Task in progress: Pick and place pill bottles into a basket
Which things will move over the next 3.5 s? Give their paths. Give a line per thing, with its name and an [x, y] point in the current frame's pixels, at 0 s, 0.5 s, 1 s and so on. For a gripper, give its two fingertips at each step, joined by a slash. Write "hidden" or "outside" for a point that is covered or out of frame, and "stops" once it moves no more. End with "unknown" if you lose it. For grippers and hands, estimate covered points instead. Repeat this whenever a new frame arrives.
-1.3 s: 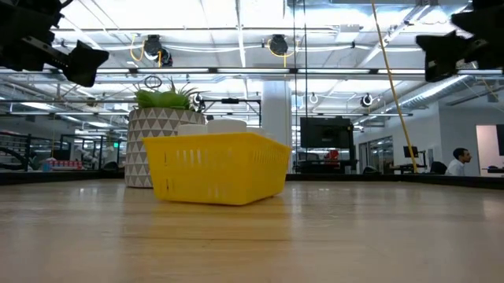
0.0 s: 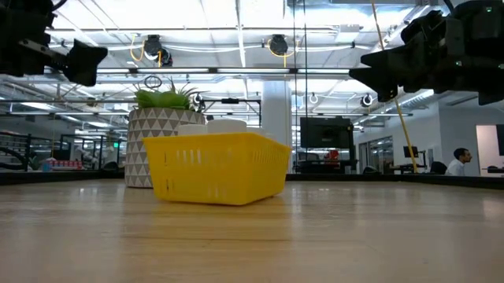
robot's left gripper: [107, 51]/[49, 20] [122, 66]/[87, 43] [121, 73]/[85, 51] [120, 78]/[85, 56] stops
robot's right gripper: [359, 61]/[349, 73] [354, 74]/[346, 85] [352, 61]/[345, 74] [374, 59]/[366, 72] [380, 70]/[373, 81] [382, 78]/[377, 87] stops

